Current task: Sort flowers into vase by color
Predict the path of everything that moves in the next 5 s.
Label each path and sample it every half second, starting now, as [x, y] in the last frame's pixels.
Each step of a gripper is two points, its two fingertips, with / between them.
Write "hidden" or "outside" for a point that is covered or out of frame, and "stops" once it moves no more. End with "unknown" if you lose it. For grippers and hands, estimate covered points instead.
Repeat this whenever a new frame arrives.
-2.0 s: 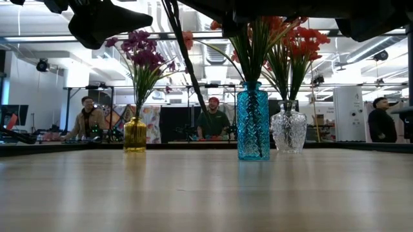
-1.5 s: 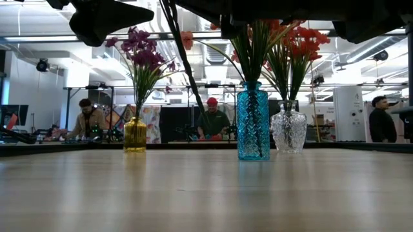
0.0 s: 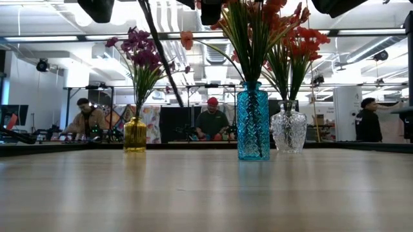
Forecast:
purple flower bunch: [154, 32] [153, 32] [151, 32] [124, 27] [96, 23] [105, 23] [98, 22] [88, 21] [85, 21] [89, 22] [90, 22]
robot's left gripper: outside outside outside outside outside [113, 6]/[114, 6] [104, 3]/[104, 3] [96, 8]/[96, 8] [90, 7]/[90, 7] [97, 9]/[97, 9] [99, 11]/[99, 11]

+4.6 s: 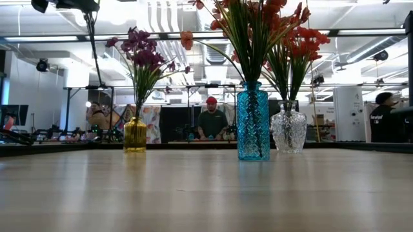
purple flower bunch: [90, 23] [90, 22] [90, 21] [90, 19] [117, 19] [123, 26] [123, 34] [124, 41] [125, 48] [127, 59] [130, 67]
robot's left gripper: [98, 8]/[98, 8] [99, 12]/[99, 12] [98, 14]/[98, 14] [96, 8]/[96, 8] [124, 16]/[124, 16] [129, 36]/[129, 36] [132, 47]/[132, 47] [133, 55]/[133, 55] [136, 62]/[136, 62] [138, 72]/[138, 72] [140, 80]/[140, 80]

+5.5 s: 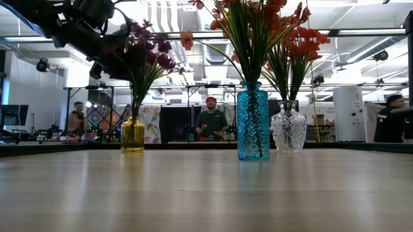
purple flower bunch: [130, 68] [129, 68] [128, 68] [127, 68] [128, 70] [132, 71] [131, 69] [128, 68] [118, 62] [106, 53] [88, 59]
robot's left gripper: [141, 80]/[143, 79] [136, 80]/[143, 79] [129, 84]/[138, 83] [129, 78]/[135, 77] [134, 84]/[134, 84] [134, 88]/[135, 88] [129, 83]/[136, 82] [120, 74]/[129, 72] [121, 66]/[134, 62] [116, 63]/[129, 57] [114, 53]/[126, 45]

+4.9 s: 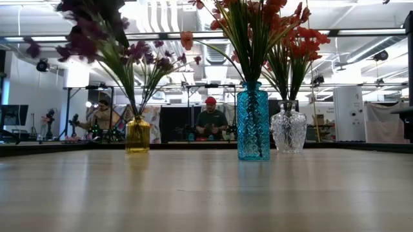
purple flower bunch: [97, 46] [53, 109] [36, 137] [37, 142] [37, 143] [37, 143] [37, 144] [36, 146] [33, 139] [33, 103] [33, 71]
purple flower bunch: [144, 76] [138, 75] [135, 73] [133, 72] [132, 72] [132, 72] [132, 72] [133, 72] [134, 72] [138, 72] [139, 72]
robot's left gripper: [114, 56]/[127, 48] [111, 41]/[123, 32] [112, 35]/[122, 22] [90, 26]/[99, 6] [44, 36]/[56, 18] [54, 110]/[73, 102] [60, 138]/[78, 139] [57, 155]/[70, 158] [56, 151]/[57, 151] [42, 107]/[42, 107] [23, 73]/[23, 73]

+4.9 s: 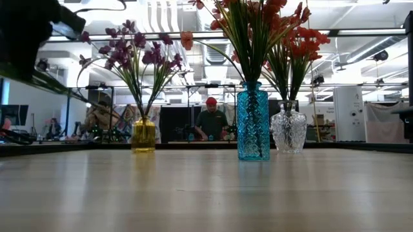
purple flower bunch: [32, 77] [37, 46] [29, 58] [32, 104] [35, 150] [35, 150] [34, 150] [34, 150] [34, 150] [34, 151] [33, 133]
robot's left gripper: [26, 81]/[26, 81] [27, 45]/[27, 45] [25, 58]/[25, 58] [17, 93]/[18, 93] [34, 97]/[35, 96] [17, 64]/[12, 54] outside [43, 52]/[40, 45] [37, 129]/[36, 132] [31, 159]/[32, 163] [40, 145]/[40, 146]

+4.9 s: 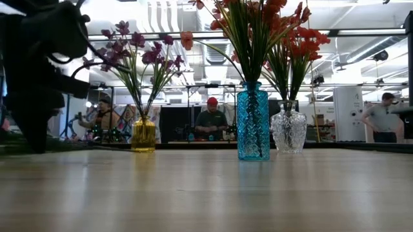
purple flower bunch: [35, 144] [25, 89] [29, 12] [14, 25] [5, 33] [16, 22] [25, 25] [67, 50] [128, 23] [170, 5] hidden
robot's left gripper: [40, 152]/[40, 152] [29, 101]/[29, 101] outside outside outside outside outside outside outside outside outside
robot's right gripper: outside outside outside outside outside outside outside [240, 12]/[240, 12] outside outside outside

